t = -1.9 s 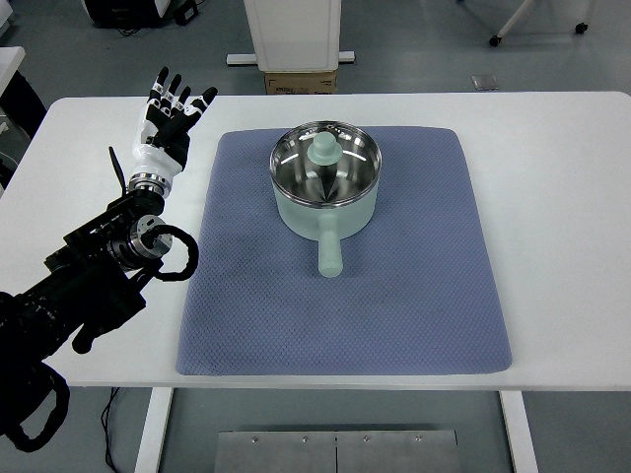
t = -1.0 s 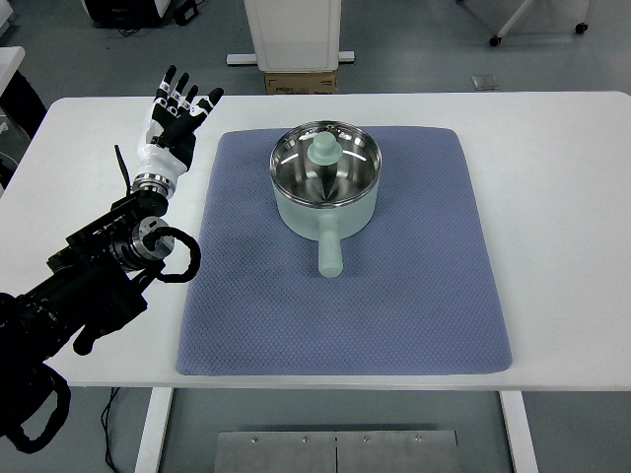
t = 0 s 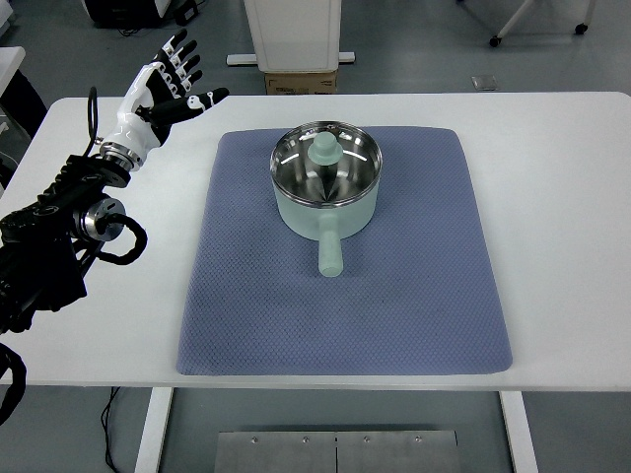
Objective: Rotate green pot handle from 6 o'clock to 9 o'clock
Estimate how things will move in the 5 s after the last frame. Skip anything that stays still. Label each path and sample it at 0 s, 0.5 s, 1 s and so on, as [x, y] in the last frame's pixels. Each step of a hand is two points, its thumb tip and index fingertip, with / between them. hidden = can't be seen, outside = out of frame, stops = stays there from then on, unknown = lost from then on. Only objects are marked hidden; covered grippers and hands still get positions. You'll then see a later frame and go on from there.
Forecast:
black and white robot hand: [226, 92]/[184, 32] [250, 108]/[239, 25] [273, 124]/[294, 19] [291, 154]/[350, 51] [306, 203]/[397, 132] [308, 241]/[412, 212] [301, 264]/[406, 258] [281, 281]/[381, 283] [267, 291]/[364, 296] [248, 296]/[343, 302] [227, 288]/[321, 293]

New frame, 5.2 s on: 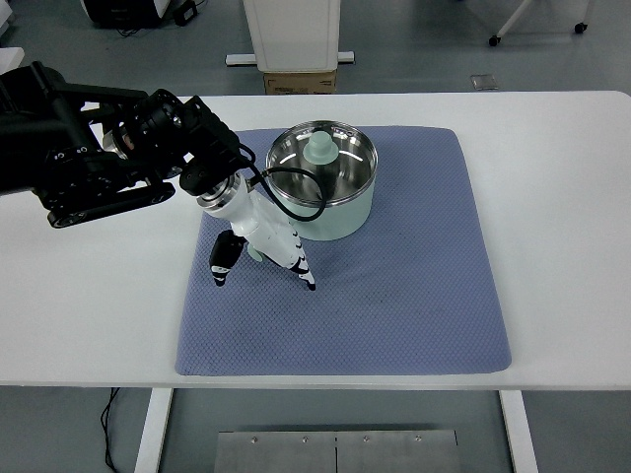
green pot with lid: [317, 184] [315, 183] [312, 181] [308, 179] stops
black and white robot hand: [220, 284]/[314, 289] [205, 280]/[297, 281] [190, 274]/[281, 272] [172, 263]/[263, 256] [161, 252]/[250, 240] [157, 244]/[244, 228] [167, 240]/[256, 218] [176, 196]/[260, 153] [226, 128]/[274, 46] [246, 78]/[237, 1] [216, 55]/[163, 0]

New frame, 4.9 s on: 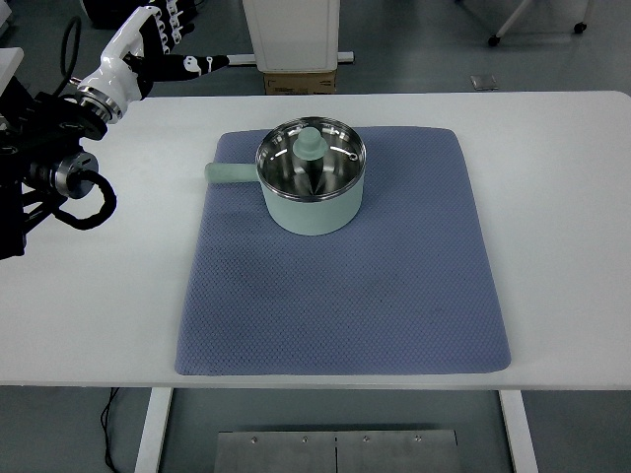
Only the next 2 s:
black and white robot hand: [227, 60]/[177, 0] [178, 38]/[112, 2] [207, 79]/[150, 54] [219, 92]/[166, 67] [231, 104]/[182, 78]

